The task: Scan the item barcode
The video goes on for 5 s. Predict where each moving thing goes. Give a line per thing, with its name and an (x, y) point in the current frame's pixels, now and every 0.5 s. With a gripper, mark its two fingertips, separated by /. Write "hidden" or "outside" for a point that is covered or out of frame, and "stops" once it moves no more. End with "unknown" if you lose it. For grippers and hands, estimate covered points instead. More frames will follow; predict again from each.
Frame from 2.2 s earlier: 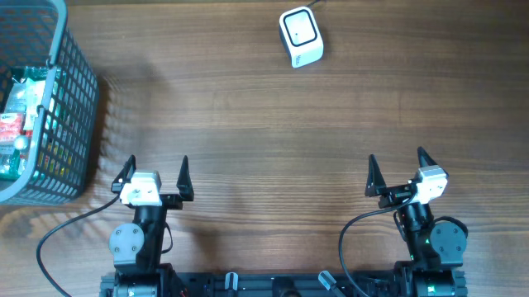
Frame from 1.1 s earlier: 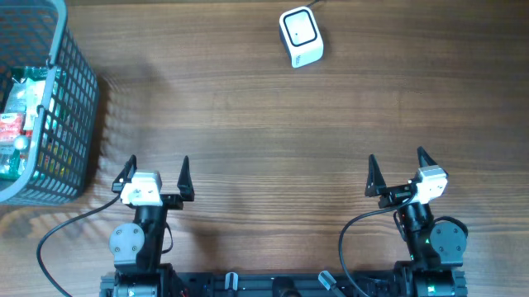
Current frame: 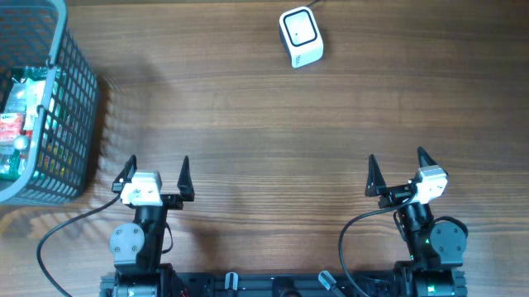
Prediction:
robot's left gripper: (140, 156)/(184, 158) (140, 156)/(184, 158) (140, 156)/(184, 158) (100, 145)/(162, 155) (127, 79)/(167, 73) (88, 61)/(113, 47) outside outside outside outside outside/(19, 113)

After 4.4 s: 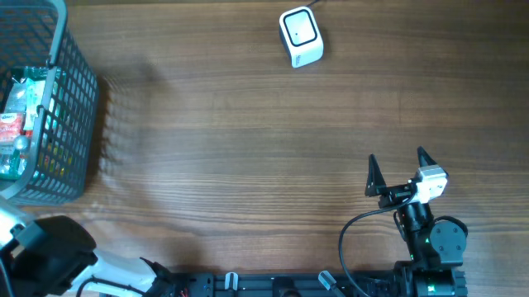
light teal wipes pack: (36, 103) (36, 103) (36, 103) (36, 103) (36, 103) hidden (193, 45) (272, 86) (351, 126) stops
robot's left gripper: outside outside/(12, 109) outside/(22, 75) (37, 107)/(71, 96) (50, 115)/(70, 108) outside (218, 53)/(244, 55) (295, 99)/(318, 103) (341, 128)/(372, 140) (338, 86)/(380, 103) outside/(5, 39)

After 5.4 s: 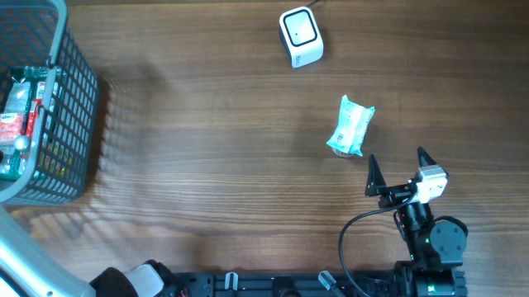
yellow bottle with silver cap: (41, 152) (41, 152) (41, 152) (41, 152) (41, 152) (41, 152) (41, 152) (41, 152) (41, 152) (16, 133) (17, 51)
robot's left gripper: outside outside outside outside/(20, 138) (9, 152)/(46, 149) (24, 151)/(49, 149) (21, 145)/(39, 143) outside/(31, 129) (22, 148)/(46, 143) (20, 139)/(29, 137) outside

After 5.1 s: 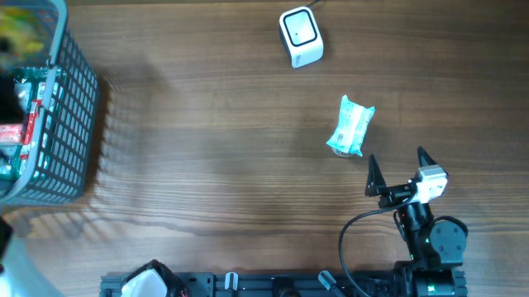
yellow bottle with silver cap: (18, 31) (184, 74) (288, 106) (298, 123) (302, 130) stops
robot's left gripper: outside (204, 73)/(215, 77) (297, 85)/(306, 91) (301, 119)/(312, 127) (291, 104)/(325, 126) (189, 47)/(236, 59) (45, 64)/(101, 60) (44, 65)/(99, 60) (44, 65)/(99, 60) (37, 43)/(94, 37) outside

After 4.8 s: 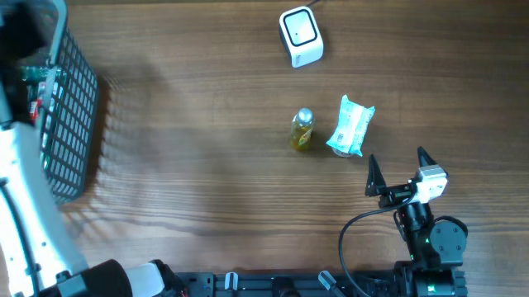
green 3M gloves package: (30, 124) (30, 124) (30, 124) (33, 124) (36, 125) (38, 125) (40, 125) (40, 125) (39, 123) (28, 116) (6, 92)
long red stick sachet: (31, 128) (31, 128) (31, 128) (36, 129) (42, 131) (45, 131) (46, 131) (46, 130) (45, 128) (30, 117) (2, 92)
small red tissue pack: hidden (10, 127) (10, 127) (15, 130) (20, 133) hidden hidden hidden (23, 129) (12, 117) hidden
robot's left gripper: outside/(17, 9) outside/(20, 106) (7, 123)/(45, 115) outside/(32, 111) (16, 139)/(52, 126) (14, 138)/(50, 125) (25, 140)/(61, 132) (33, 138)/(61, 134) (49, 131)/(51, 130) (35, 121)/(37, 121) outside

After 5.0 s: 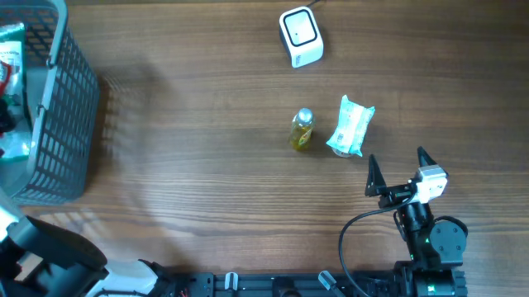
green 3M gloves package: (6, 92) (37, 45) (129, 82) (220, 118) (257, 133) stops
long red stick sachet: (2, 92) (21, 29) (116, 74) (210, 120) (247, 138) stops
small red tissue pack: hidden hidden hidden (223, 124) hidden hidden (199, 90) (198, 82) (198, 72) hidden (234, 107)
robot's left gripper: outside (27, 25)/(31, 25) (194, 74)/(197, 74) (228, 137)/(256, 136) (239, 135)/(265, 137) (233, 133)/(269, 144) (208, 107)/(237, 104) (207, 107)/(237, 104) (206, 87)/(236, 87) (236, 122)/(257, 119) (245, 122)/(268, 122)
robot's right gripper: (372, 156)/(417, 149) (372, 156)/(417, 149) (372, 156)/(417, 149) (372, 156)/(417, 149) (372, 156)/(417, 149) (372, 156)/(417, 149) (372, 156)/(417, 149) (372, 156)/(417, 148) (350, 142)/(382, 122) (263, 68)/(281, 61) (241, 90)/(257, 90)

